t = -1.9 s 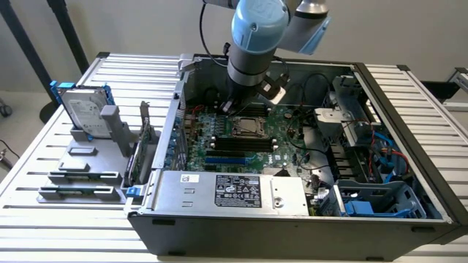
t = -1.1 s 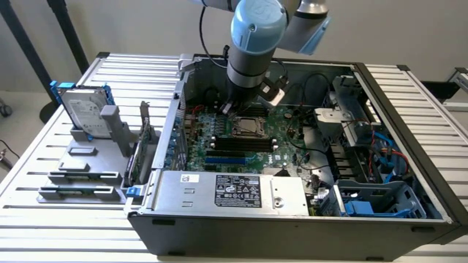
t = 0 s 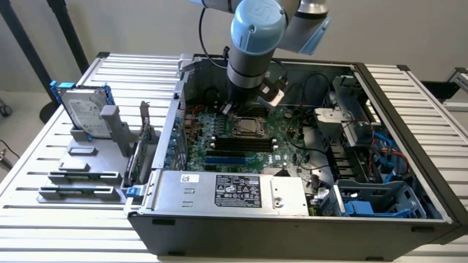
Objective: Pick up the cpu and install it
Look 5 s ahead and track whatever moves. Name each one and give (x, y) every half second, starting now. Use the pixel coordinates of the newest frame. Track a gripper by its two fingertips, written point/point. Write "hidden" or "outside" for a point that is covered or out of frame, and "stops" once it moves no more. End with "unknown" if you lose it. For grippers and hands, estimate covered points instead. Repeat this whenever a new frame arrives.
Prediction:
gripper: (236, 112)/(236, 112) (237, 113)/(237, 112) (238, 113)/(238, 113) (239, 113)/(239, 113) (239, 113)/(239, 113) (239, 113)/(240, 113) (241, 113)/(241, 113) (242, 113)/(242, 113) stops

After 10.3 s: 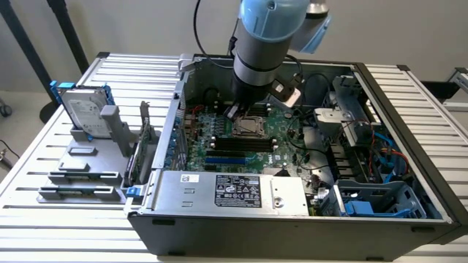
gripper: (241, 116)/(241, 116) (241, 118)/(241, 118) (240, 120)/(240, 120) (237, 122)/(237, 122) (235, 124)/(235, 124) (233, 125)/(234, 125) (233, 128)/(234, 128) (234, 127)/(234, 127) stops

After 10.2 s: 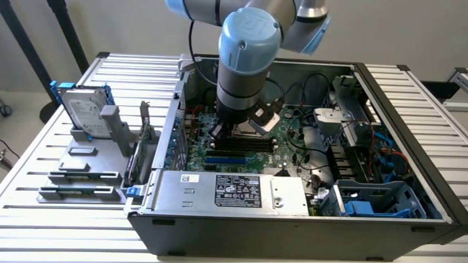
gripper: (229, 133)/(229, 133) (229, 133)/(229, 133) (229, 134)/(229, 133) (229, 134)/(229, 133) (228, 132)/(228, 132) (228, 129)/(228, 129) (228, 125)/(228, 125) (228, 121)/(228, 121) stops

